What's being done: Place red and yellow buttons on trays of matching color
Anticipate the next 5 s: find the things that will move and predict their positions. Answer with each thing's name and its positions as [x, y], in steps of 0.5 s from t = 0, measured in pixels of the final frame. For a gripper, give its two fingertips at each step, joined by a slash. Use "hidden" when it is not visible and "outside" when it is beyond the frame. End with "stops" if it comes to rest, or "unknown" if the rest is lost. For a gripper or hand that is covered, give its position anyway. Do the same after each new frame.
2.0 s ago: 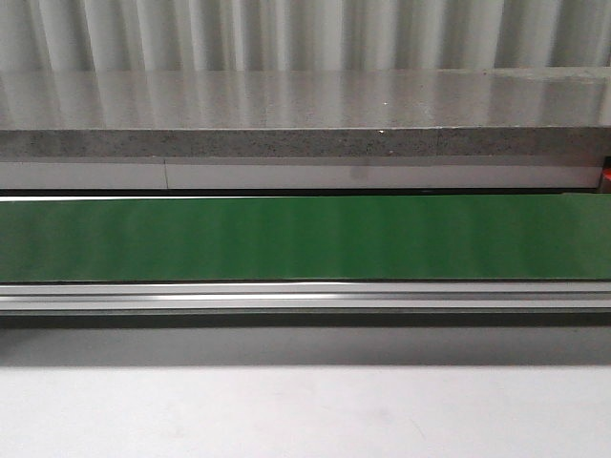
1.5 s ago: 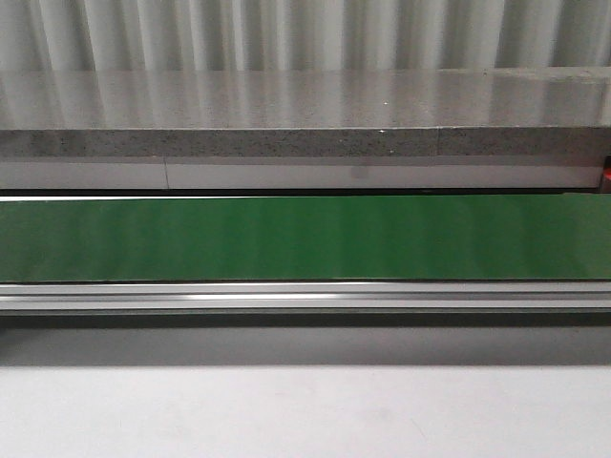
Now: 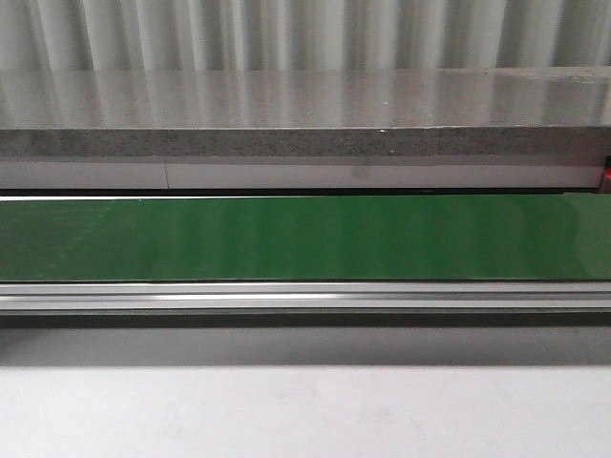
red mushroom push button: hidden hidden hidden hidden hidden hidden hidden hidden [1, 234] [9, 206] [44, 204]

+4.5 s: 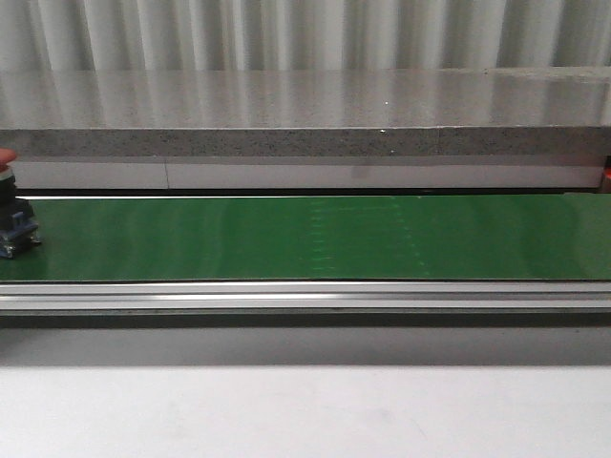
red mushroom push button: [9, 206] [44, 204] [79, 203] [116, 202] [157, 202] [195, 201] [234, 201] [274, 201] [314, 201] [355, 200] [396, 200]
yellow mushroom push button: hidden hidden hidden hidden hidden hidden hidden hidden hidden [35, 199] [73, 199]

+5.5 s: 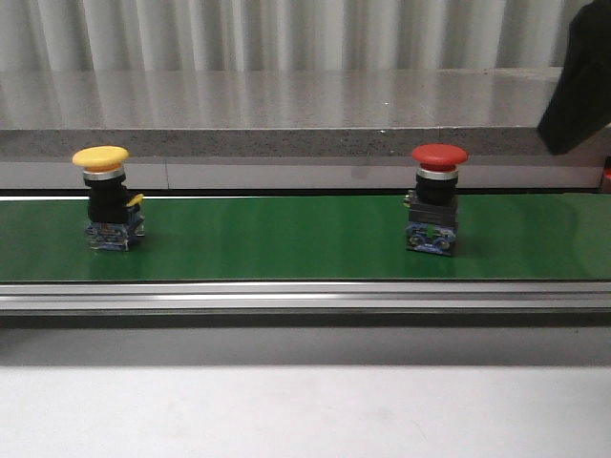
red mushroom push button: [434, 200] [475, 199] [541, 142] hidden hidden hidden hidden hidden hidden hidden hidden
yellow mushroom push button: [110, 198] [147, 198] [185, 198] [224, 198] [264, 198] [303, 197] [341, 197] [379, 196] [417, 196] [455, 196] [495, 195]
black robot gripper: [552, 152]/[609, 129] [474, 200]/[561, 169] [532, 145]/[575, 131] outside outside outside outside outside outside outside outside

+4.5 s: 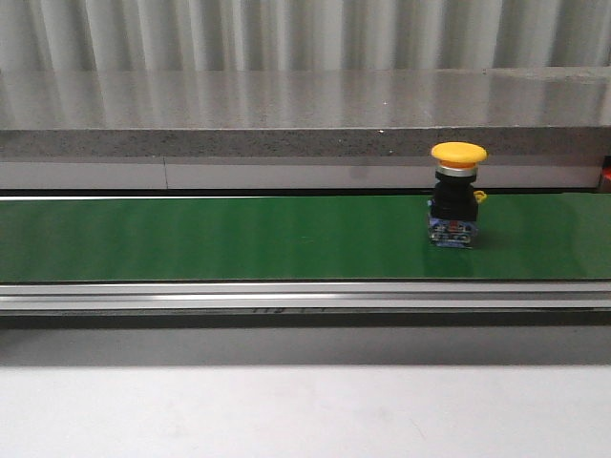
yellow mushroom push button: [455, 196] [495, 195] [534, 195] [573, 195] [601, 195] hidden hidden hidden hidden hidden hidden

